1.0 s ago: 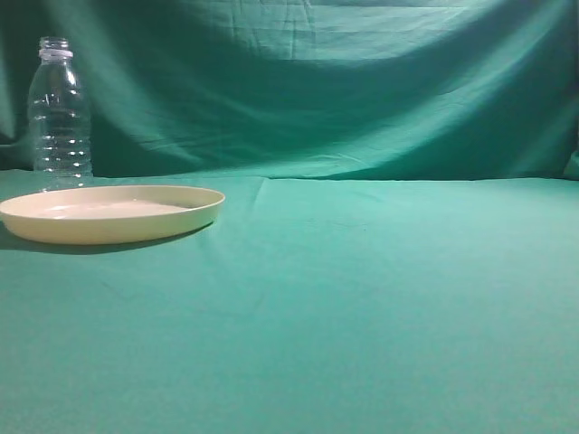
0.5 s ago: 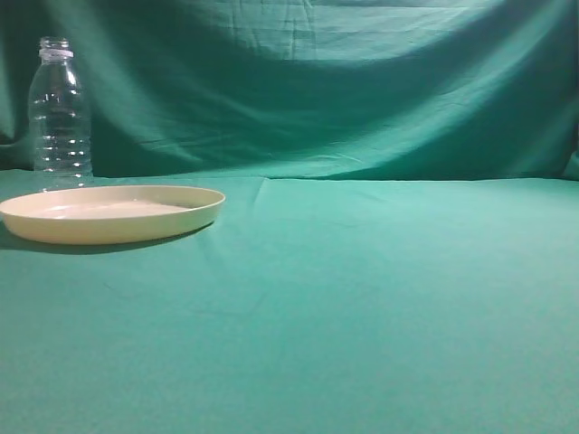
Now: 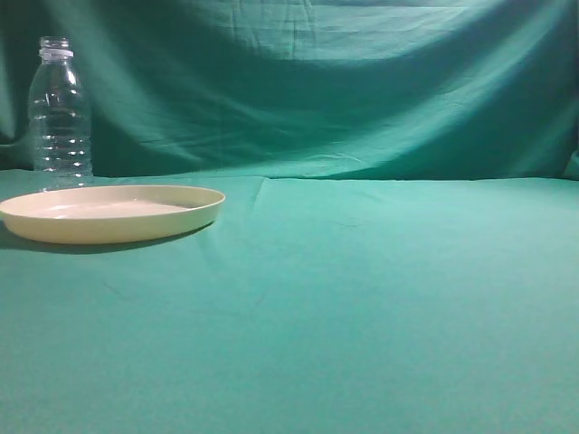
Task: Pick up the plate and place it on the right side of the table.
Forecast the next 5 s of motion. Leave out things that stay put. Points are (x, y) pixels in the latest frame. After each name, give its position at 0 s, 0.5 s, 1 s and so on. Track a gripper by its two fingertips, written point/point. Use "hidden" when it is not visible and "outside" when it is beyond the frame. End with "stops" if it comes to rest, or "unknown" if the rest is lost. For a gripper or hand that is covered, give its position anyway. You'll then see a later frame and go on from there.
cream round plate: (111, 213) (111, 213) (111, 213) (111, 213) (111, 213) (111, 213) (130, 198) (209, 136) (373, 78) (504, 120) (525, 211)
black robot gripper: outside outside outside outside (257, 108)/(286, 111) (173, 178)/(238, 181) (200, 190)/(241, 191) (277, 105)/(294, 104) (435, 39)/(444, 37) (562, 56)/(574, 54) outside

